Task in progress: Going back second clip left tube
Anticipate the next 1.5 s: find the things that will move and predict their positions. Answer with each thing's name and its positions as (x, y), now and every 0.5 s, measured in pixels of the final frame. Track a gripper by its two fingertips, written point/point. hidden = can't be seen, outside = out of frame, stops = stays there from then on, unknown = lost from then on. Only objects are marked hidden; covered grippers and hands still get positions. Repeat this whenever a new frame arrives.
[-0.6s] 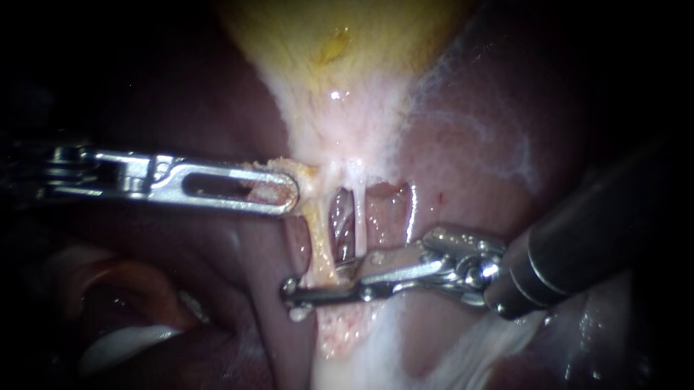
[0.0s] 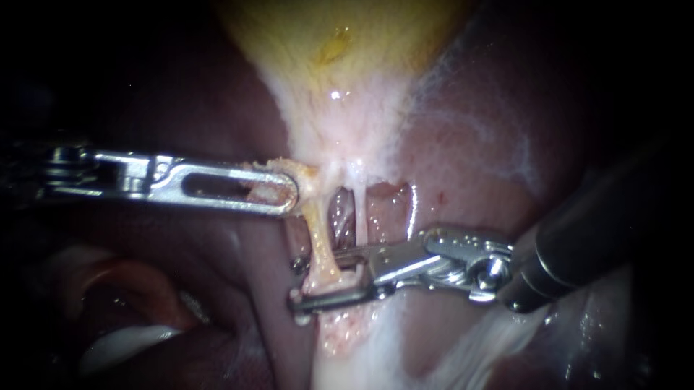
right gripper: (295, 265)/(294, 308) (303, 265)/(304, 320) (321, 248)/(321, 310) (391, 203)/(394, 271)

